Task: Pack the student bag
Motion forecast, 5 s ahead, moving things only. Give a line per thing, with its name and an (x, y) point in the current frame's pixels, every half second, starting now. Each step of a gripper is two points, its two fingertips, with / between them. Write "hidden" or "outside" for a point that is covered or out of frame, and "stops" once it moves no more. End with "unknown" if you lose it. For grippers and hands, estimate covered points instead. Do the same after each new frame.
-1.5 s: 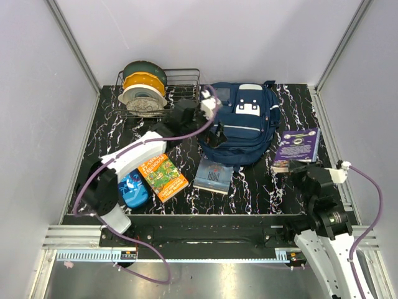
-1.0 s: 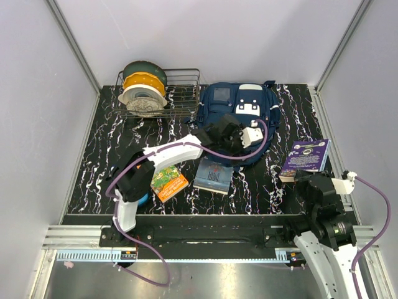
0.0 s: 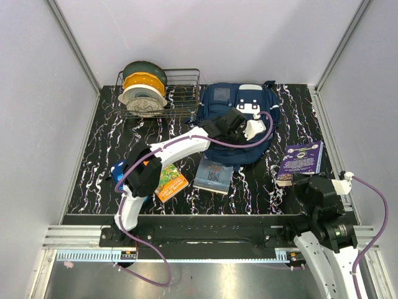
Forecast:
navy blue backpack: (239, 123) (242, 130) (246, 137) (248, 141) (247, 144) (245, 144) (244, 143) (244, 143) (244, 140) (245, 129) (243, 128)
purple book: (300, 163) (278, 157) (257, 151) (251, 140) hidden hidden (248, 134) (248, 135) (248, 135) hidden hidden
robot's left gripper: (239, 145)/(239, 145) (248, 118)/(248, 118) (255, 125)/(255, 125) (262, 128)/(262, 128) (262, 128)/(262, 128) (259, 124)/(259, 124) (258, 119)/(258, 119) (259, 122)/(259, 122) (258, 116)/(258, 116) (248, 123)/(259, 134) (205, 139)/(222, 148)
robot's right gripper: (294, 174)/(296, 177) (268, 172)/(270, 174) (253, 162)/(253, 164) (252, 144)/(252, 146) (247, 136)/(247, 138) (242, 130)/(244, 140) (246, 146)/(250, 155) (240, 143)/(241, 146) (259, 150)/(262, 157) (265, 170)/(271, 177) (249, 182)/(256, 188)

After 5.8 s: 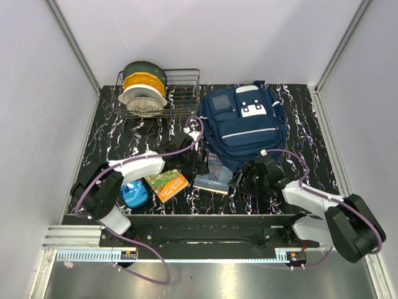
blue Nineteen Eighty-Four book: (214, 171) (214, 171) (213, 172) (212, 183) (206, 181) (204, 169) (203, 160) (204, 158) (207, 143) (213, 119) (216, 114)
robot's left gripper: (191, 168)/(208, 172) (198, 170)/(212, 172) (197, 170)/(209, 172) (182, 151)/(200, 154) (171, 148)/(190, 149) (184, 148)/(199, 148) (193, 147)/(205, 147) (201, 144)/(202, 144) (199, 129)/(201, 129) (205, 104)/(206, 104) (206, 101)/(206, 100)
robot's right gripper: (229, 183)/(238, 189) (221, 176)/(229, 181) (225, 181)/(225, 181) (225, 188)/(225, 188) (221, 189)/(221, 189) (219, 177)/(219, 177) (216, 169)/(216, 169) (216, 173)/(216, 173) (220, 164)/(229, 167) (217, 156)/(221, 163) (214, 141)/(217, 147)

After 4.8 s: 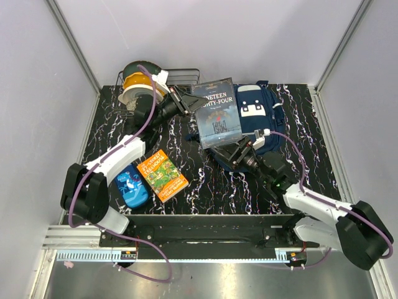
blue Nineteen Eighty-Four book: (216, 113) (215, 114) (216, 112) (218, 112) (217, 113) (215, 114) (216, 115) (240, 122) (303, 141) (340, 160) (334, 163)
robot's left gripper: (206, 99)/(207, 99) (204, 101)/(204, 101) (203, 99)/(203, 98) (204, 99)/(204, 99) (204, 101)/(204, 100) (202, 103)/(202, 103) (202, 104)/(202, 103) (207, 114)/(210, 108) (222, 109)/(235, 121) (248, 148)/(256, 160) (253, 160)/(258, 168)
robot's right gripper: (213, 147)/(216, 153) (213, 139)/(216, 143) (216, 135)/(216, 139) (217, 138)/(217, 143) (218, 135)/(220, 138) (221, 134)/(222, 135) (221, 133)/(222, 133) (231, 135)/(232, 136) (305, 154)/(306, 156) (331, 170)/(333, 172) (327, 172)/(328, 175)

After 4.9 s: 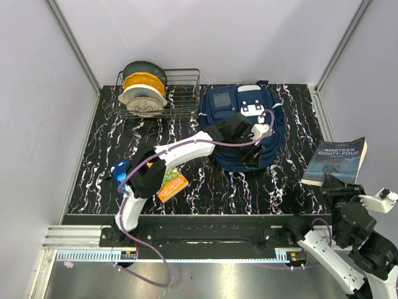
navy blue backpack: (242, 127) (242, 127) (242, 127) (242, 126) (241, 135) (241, 141) stops
blue Nineteen Eighty-Four book: (335, 163) (331, 164) (331, 164) (329, 164) (327, 164) (326, 164) (325, 165) (323, 166) (322, 167) (307, 166) (269, 163)
robot's left gripper: (254, 160)/(259, 167) (255, 160)/(258, 165) (254, 160)/(254, 160) (255, 155)/(255, 155) (250, 168)/(250, 168) (246, 162)/(255, 181) (238, 148)/(244, 168) (237, 159)/(239, 166) (240, 156)/(240, 156) (240, 127)/(240, 127) (242, 126)/(242, 126)
robot's right gripper: (328, 172)/(329, 175) (324, 173)/(325, 176) (324, 173)/(325, 176) (322, 173)/(324, 176) (320, 173)/(321, 176) (320, 174)/(321, 176) (319, 174)/(320, 176) (318, 175)/(319, 178) (318, 176)/(319, 179) (304, 176)/(305, 178) (267, 172)/(268, 174)

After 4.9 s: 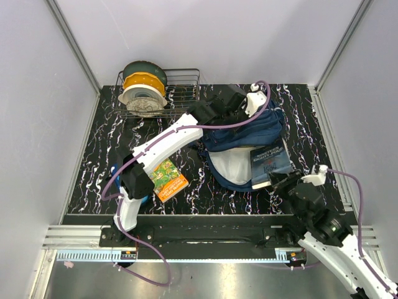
navy blue backpack: (243, 142) (243, 144) (243, 147) (241, 148) (241, 147) (241, 146) (240, 146) (239, 146) stops
blue Nineteen Eighty-Four book: (271, 163) (255, 158) (244, 149) (239, 137) (238, 133) (240, 134) (240, 137) hidden hidden hidden hidden
robot's left gripper: (241, 125)/(241, 125) (244, 128)/(244, 128) (243, 126)/(243, 126) (241, 125)/(241, 125) (240, 123)/(240, 123) (238, 122)/(238, 122) (238, 120)/(238, 120) (237, 119)/(237, 119) (236, 119)/(237, 121) (222, 118)/(239, 128) (168, 145)/(188, 144)
robot's right gripper: (269, 172)/(271, 174) (254, 165)/(255, 166) (244, 158)/(245, 160) (237, 147)/(238, 149) (240, 138)/(241, 143) (243, 136)/(245, 148) (242, 146)/(243, 151) (240, 138)/(243, 152) (249, 148)/(253, 160) (292, 165)/(296, 175) (230, 158)/(241, 163)

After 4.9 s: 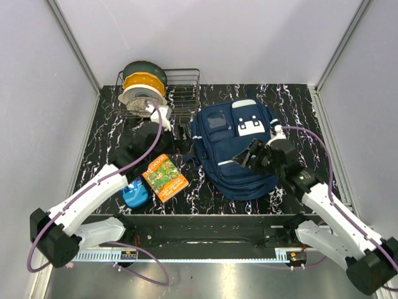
orange Treehouse book: (162, 176) (162, 176) (162, 176) (163, 175) (166, 173) (171, 167) (173, 161) (178, 154) (188, 155) (190, 156) (191, 149)
robot's left gripper: (172, 140)/(192, 141) (153, 164)/(170, 155) (146, 181)/(161, 168) (144, 185)/(160, 172) (152, 178)/(163, 169) (158, 171)/(164, 166) (154, 163)/(170, 154) (150, 136)/(168, 131) (182, 128)/(192, 132) (189, 135)/(192, 139) (191, 133)/(192, 134)
robot's right gripper: (234, 159)/(246, 164) (199, 156)/(209, 156) (179, 170)/(189, 171) (174, 172)/(184, 173) (178, 177)/(187, 178) (181, 178)/(185, 179) (185, 178)/(185, 178) (190, 165)/(191, 165) (202, 171)/(202, 171) (205, 170)/(205, 170) (204, 168)/(209, 167)

